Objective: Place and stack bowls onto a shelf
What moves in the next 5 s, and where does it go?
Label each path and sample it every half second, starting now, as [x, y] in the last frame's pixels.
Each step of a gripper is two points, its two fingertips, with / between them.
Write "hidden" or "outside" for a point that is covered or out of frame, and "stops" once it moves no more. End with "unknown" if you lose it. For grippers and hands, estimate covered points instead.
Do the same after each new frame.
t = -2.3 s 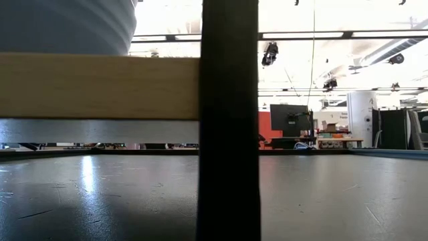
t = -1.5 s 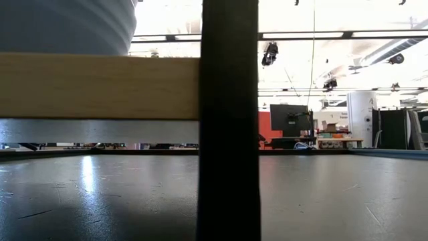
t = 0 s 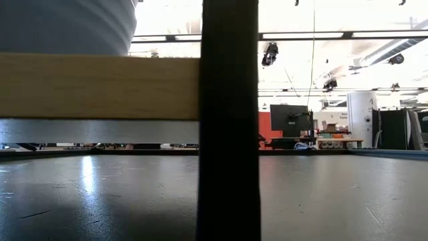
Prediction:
right gripper: outside outside outside outside outside outside outside outside outside [380, 17]/[399, 4] [385, 52]/[401, 41]

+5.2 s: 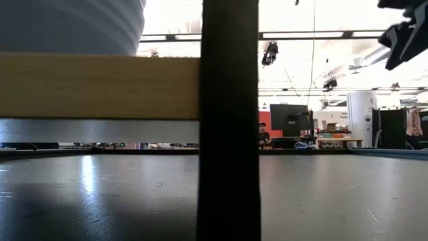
right gripper: [387, 69]/[402, 60] [385, 61]/[392, 51] [381, 55]/[387, 43] [375, 58]/[387, 42] [364, 64]/[376, 48] [350, 47]/[366, 30] [345, 48]/[359, 37] stops

